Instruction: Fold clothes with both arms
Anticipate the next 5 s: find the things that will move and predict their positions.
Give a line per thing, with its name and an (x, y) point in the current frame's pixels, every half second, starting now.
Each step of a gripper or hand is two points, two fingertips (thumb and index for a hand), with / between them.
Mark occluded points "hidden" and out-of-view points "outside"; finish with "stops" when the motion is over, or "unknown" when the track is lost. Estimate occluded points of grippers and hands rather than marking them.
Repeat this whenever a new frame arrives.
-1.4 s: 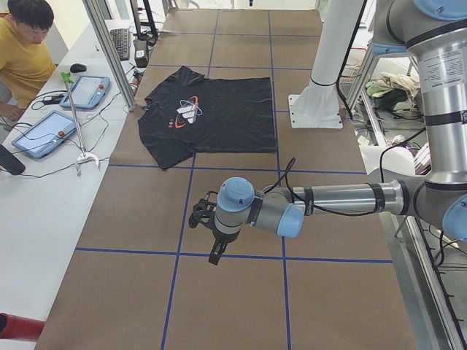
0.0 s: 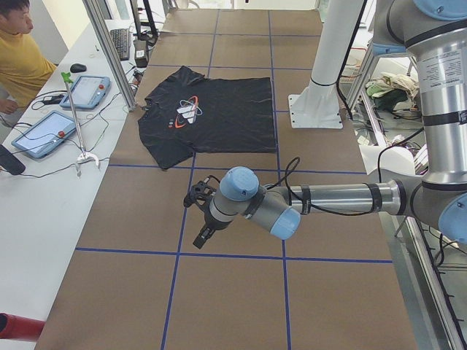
hand on the left: (15, 104)/(15, 112) (18, 102)/(19, 110) (21, 101)/(23, 108) (24, 99)/(26, 106) (26, 99)/(28, 106) (27, 99)/(29, 107) (28, 100)/(30, 107) (29, 100)/(30, 108) (30, 100)/(31, 107) (36, 91)/(38, 96) (36, 91)/(38, 97)
hand on the right: outside outside outside (34, 68)/(38, 74) (39, 67)/(43, 72) (45, 65)/(49, 71) (50, 64)/(55, 69) (50, 65)/(55, 70) (50, 65)/(55, 70) stops
robot's left gripper: (197, 241)/(213, 221) (165, 206)/(186, 191) (143, 188)/(165, 175) (147, 172)/(168, 160) (151, 168)/(171, 157) stops
robot's right gripper: (246, 2)/outside outside (225, 2)/outside (207, 20)/(205, 15) (191, 51)/(191, 45) (187, 63)/(188, 56) (184, 69)/(186, 63) (184, 71)/(185, 65) (184, 69)/(185, 66) (183, 66)/(183, 65) (178, 63)/(178, 63)

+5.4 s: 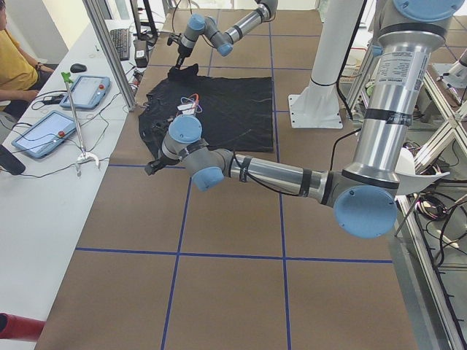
robot's left gripper: (153, 171)/(173, 160) (153, 171)/(173, 160) (152, 170)/(173, 159) (152, 170)/(172, 159) (148, 164)/(166, 151) (144, 159)/(158, 146) (153, 162)/(161, 148) (155, 166)/(160, 155) (155, 165)/(159, 158) (157, 163)/(159, 160) (159, 156)/(159, 156)
robot's right gripper: (176, 69)/(176, 69) (177, 81)/(177, 81) (176, 85)/(176, 84) (172, 86)/(176, 82) (176, 74)/(180, 66) (194, 50)/(195, 43) (211, 35)/(210, 28) (216, 31)/(214, 24) stops

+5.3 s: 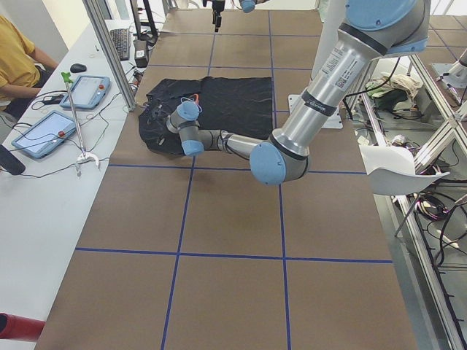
robot's left gripper: (159, 145)/(159, 145) (163, 119)/(163, 119) (173, 109)/(173, 108) (173, 111)/(173, 109) (178, 118)/(184, 106) (200, 117)/(208, 103) (228, 132)/(235, 117) (253, 147)/(257, 131) (266, 152)/(269, 137) (270, 150)/(272, 140) (270, 147)/(271, 146)
robot's right gripper: (216, 31)/(214, 24) (216, 31)/(214, 24) (216, 31)/(214, 24) (216, 31)/(214, 24) (215, 32)/(214, 25) (227, 45)/(227, 38) (247, 59)/(247, 52) (255, 61)/(255, 54) stops

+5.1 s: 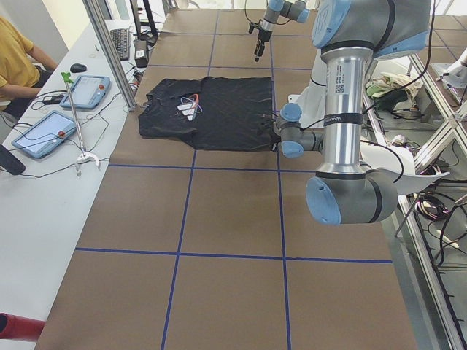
black T-shirt: (209, 113) (209, 113) (209, 113) (209, 113) (209, 113) (209, 113) (209, 113) (210, 111) (214, 108) (219, 107) (225, 108)
hand on the left: (40, 89)/(42, 94) (41, 88)/(42, 94) (41, 88)/(42, 93) (41, 88)/(42, 93) (41, 88)/(42, 93) (44, 85)/(46, 89) (41, 85)/(42, 90) (46, 82)/(47, 84) (64, 72)/(68, 67) (74, 68)/(80, 59) (75, 69)/(83, 63)
hand on the right: (57, 64)/(59, 69) (57, 64)/(59, 69) (57, 64)/(59, 69) (57, 64)/(59, 69) (57, 64)/(59, 69) (56, 63)/(61, 66) (55, 61)/(61, 63) (55, 60)/(62, 61) (60, 60)/(66, 60) stops
robot's left gripper: (270, 146)/(270, 146) (270, 146)/(270, 146) (269, 146)/(269, 145) (268, 144)/(268, 144) (267, 144)/(268, 143) (267, 144)/(267, 144) (267, 144)/(268, 144) (267, 138)/(267, 138) (267, 121)/(267, 121) (288, 108)/(288, 108) (301, 101)/(301, 100)
robot's right gripper: (256, 61)/(255, 54) (258, 63)/(258, 56) (263, 68)/(264, 62) (267, 74)/(268, 69) (267, 80)/(267, 75) (269, 80)/(269, 76) (271, 79)/(271, 78) (268, 74)/(268, 74) (265, 60)/(265, 60) (291, 54)/(291, 54) (293, 48)/(293, 48)

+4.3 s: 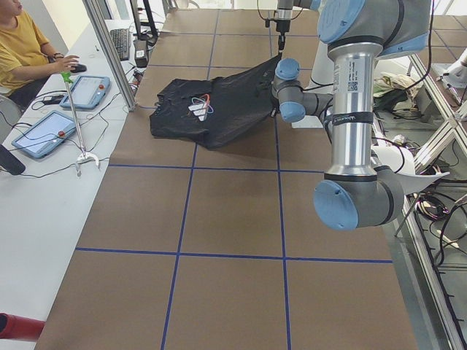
black T-shirt: (216, 106) (222, 107) (228, 109) (226, 109) (222, 109) (218, 109) (216, 111) (213, 112) stops
hand on the left: (74, 67)/(79, 58) (75, 69)/(81, 61) (76, 70)/(84, 65) stops
robot's left gripper: (273, 115)/(273, 114) (302, 101)/(303, 101) (280, 106)/(281, 105) (235, 111)/(236, 110) (216, 106)/(216, 106) (199, 111)/(199, 110) (187, 120)/(187, 120) (180, 131)/(180, 131) (175, 132)/(175, 132) (174, 130)/(174, 130) (173, 130)/(180, 122)
robot's right gripper: (277, 57)/(277, 57) (300, 49)/(300, 49) (277, 47)/(277, 47) (247, 49)/(247, 49) (232, 52)/(232, 52) (221, 56)/(221, 56) (212, 62)/(212, 62) (210, 65)/(210, 65) (210, 65)/(210, 65) (209, 67)/(210, 66) (206, 65)/(210, 59)

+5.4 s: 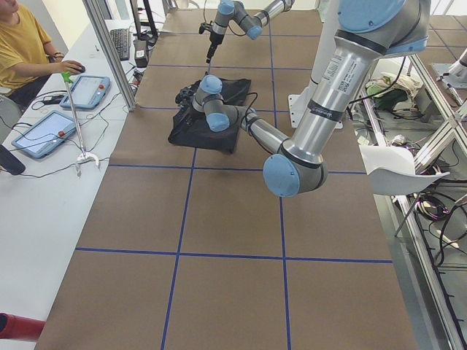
black T-shirt: (211, 114) (211, 114) (211, 114) (211, 114) (211, 114) (208, 117) (202, 125) (197, 128) (192, 129) stops
robot's left gripper: (188, 132)/(198, 120) (212, 145)/(221, 131) (223, 152)/(230, 138) (225, 152)/(231, 141) (227, 149)/(230, 143) (226, 147)/(226, 147) (191, 162)/(192, 162) (156, 158)/(156, 157) (148, 154)/(154, 149) (155, 156)/(168, 145) (156, 156)/(169, 144)
robot's right gripper: (208, 62)/(212, 55) (209, 61)/(212, 55) (209, 61)/(212, 55) (209, 61)/(212, 55) (209, 61)/(212, 55) (209, 62)/(213, 55) (210, 63)/(213, 57) (212, 64)/(215, 57) (214, 67)/(216, 61) (210, 80)/(214, 74) (214, 90)/(220, 85)

